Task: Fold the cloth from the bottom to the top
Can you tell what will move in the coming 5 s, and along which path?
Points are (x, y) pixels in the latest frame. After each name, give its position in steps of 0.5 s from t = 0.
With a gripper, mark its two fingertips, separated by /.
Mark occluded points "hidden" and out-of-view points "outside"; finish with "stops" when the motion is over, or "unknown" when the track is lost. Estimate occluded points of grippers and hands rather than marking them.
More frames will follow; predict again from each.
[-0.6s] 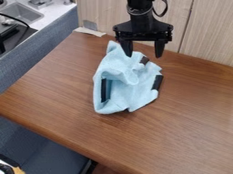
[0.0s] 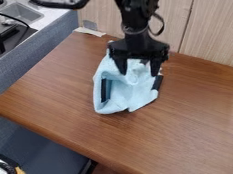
light blue cloth: (125, 81) (125, 81) (125, 81) (125, 82) (128, 84) (128, 76) (126, 71) (124, 65) (121, 64) (117, 65) (111, 67)
black robot gripper: (124, 74)/(154, 76) (113, 98)/(142, 100) (102, 121)/(130, 124) (109, 122)/(123, 124) (122, 124)/(128, 125) (125, 102)/(131, 102) (122, 81)/(127, 82) (118, 61)/(123, 61) (117, 60)/(122, 60) (116, 63)/(123, 61) (110, 57)/(127, 55)

